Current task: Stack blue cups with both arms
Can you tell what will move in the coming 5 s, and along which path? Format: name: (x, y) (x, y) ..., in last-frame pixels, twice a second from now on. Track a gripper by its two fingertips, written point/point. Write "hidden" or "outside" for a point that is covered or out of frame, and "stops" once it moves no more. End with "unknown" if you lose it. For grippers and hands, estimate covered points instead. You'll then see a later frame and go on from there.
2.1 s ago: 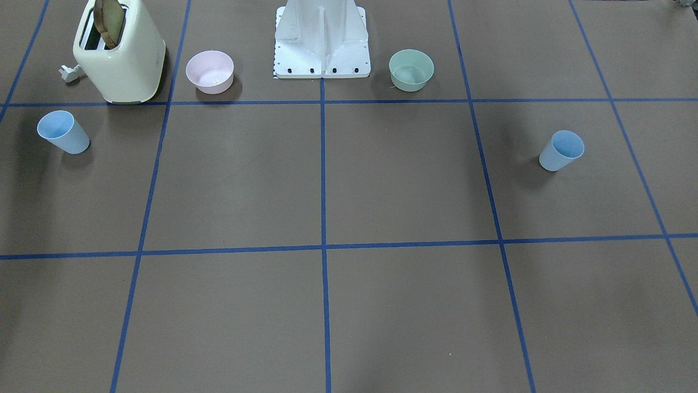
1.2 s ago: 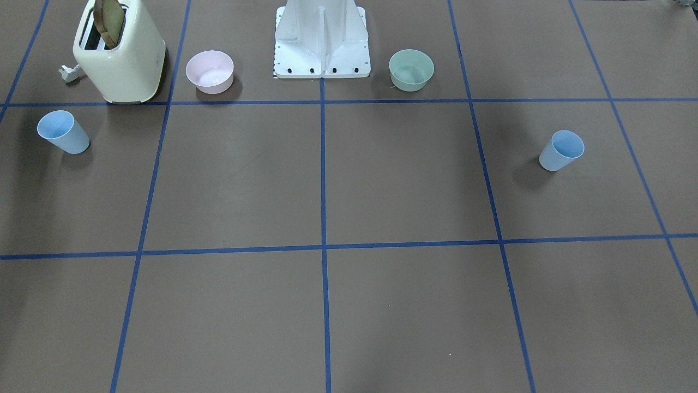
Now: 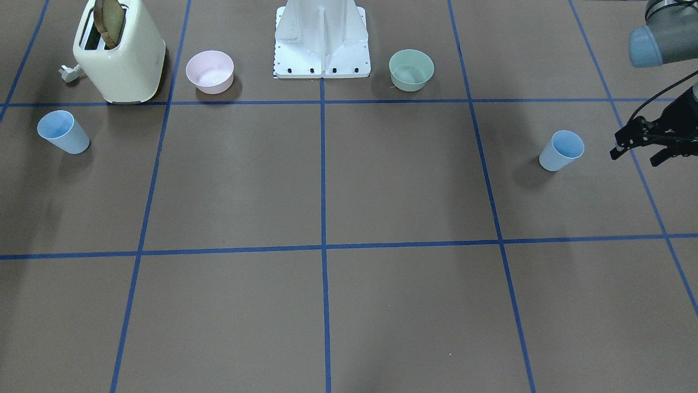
light blue cup: (562, 151) (562, 151) (562, 151) (562, 151) (562, 151) (560, 151) (559, 152) (527, 147) (483, 146) (457, 146) (453, 147)
robot's left gripper: (651, 164)/(613, 157) (618, 161)/(583, 153) (607, 155)/(573, 146) (601, 154)/(568, 146) (593, 156)/(564, 149) (578, 157)/(568, 154) (567, 157)/(566, 156) (539, 151)/(537, 151) (494, 153)/(492, 153) (466, 149)/(465, 149) (463, 149)/(461, 149)
robot's right gripper: outside outside outside outside outside outside outside (11, 140)/outside (26, 136)/outside (47, 131)/(11, 134) (51, 130)/(14, 133)

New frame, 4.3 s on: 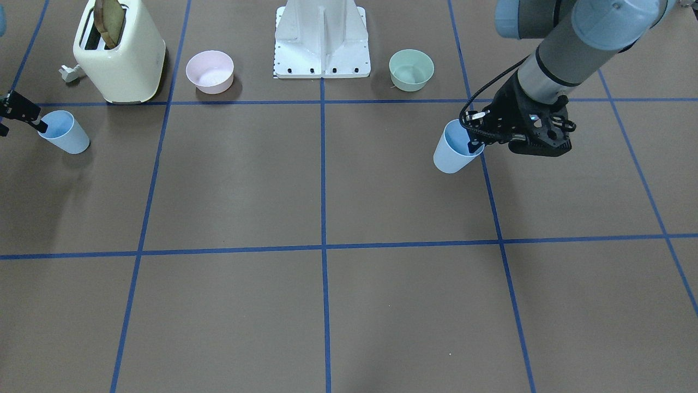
light blue cup: (458, 146) (455, 147) (452, 147) (448, 147) (448, 147) (447, 146) (401, 151) (360, 161) (338, 166) (331, 165) (324, 165)
light blue cup: (63, 132) (63, 132) (63, 132) (63, 132) (61, 133) (58, 133) (59, 139) (49, 168) (41, 185) (35, 189) (29, 193)
robot's left gripper: (473, 150)/(472, 150) (463, 149)/(462, 149) (463, 150)/(461, 149) (463, 150)/(462, 150) (463, 150)/(462, 150) (461, 149)/(460, 149) (417, 151)/(415, 151) (371, 163)/(370, 163) (350, 165)/(349, 165) (343, 163)/(342, 163) (340, 165)/(339, 165)
robot's right gripper: (39, 132)/(2, 136) (50, 130)/(14, 134) (52, 126)/(15, 130) (52, 124)/(17, 128) (47, 133)/(29, 135) (38, 138)/(36, 138) (40, 141)/(38, 142) (40, 176)/(38, 176) (7, 195)/(5, 195) (2, 198)/outside (3, 198)/(1, 199)

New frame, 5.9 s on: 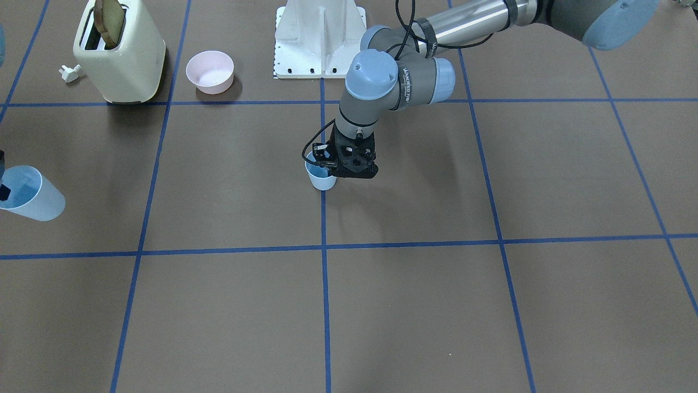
light blue cup: (29, 193) (33, 195) (72, 190) (133, 175) (193, 153) (253, 131) (273, 137) (293, 142) (313, 147) (317, 147) (320, 147)
robot's left gripper: (342, 175)/(330, 174) (351, 166)/(315, 161) (406, 148)/(366, 140) (549, 167)/(506, 153) (681, 201)/(634, 186) outside/(694, 196) outside outside stops
robot's right gripper: (3, 198)/(1, 199) (4, 199)/(2, 199) (31, 198)/(29, 198) (132, 177)/(130, 177) (201, 149)/(199, 149) (233, 130)/(231, 130) (256, 124)/(254, 124) (281, 132)/(279, 132) (292, 145)/(290, 145) (302, 145)/(300, 145) (304, 145)/(302, 145)

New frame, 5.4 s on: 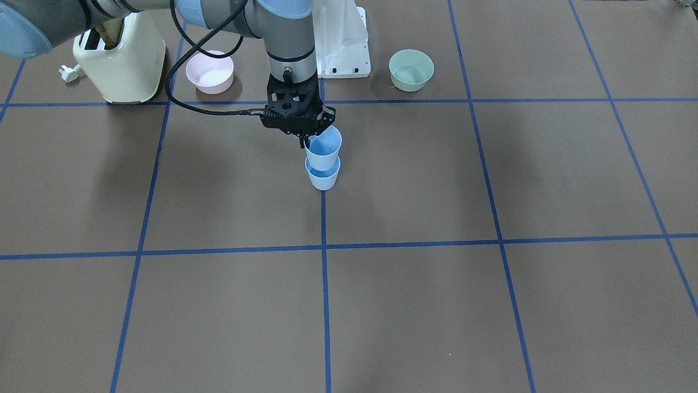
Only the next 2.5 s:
light blue cup: (323, 147) (325, 150) (328, 153) (327, 156) (326, 159) (324, 162)
robot's right gripper: (304, 146)/(303, 146) (304, 147)/(303, 147) (309, 150)/(307, 150) (318, 156)/(297, 156) (297, 173)/(252, 174) (120, 222)/(64, 225)

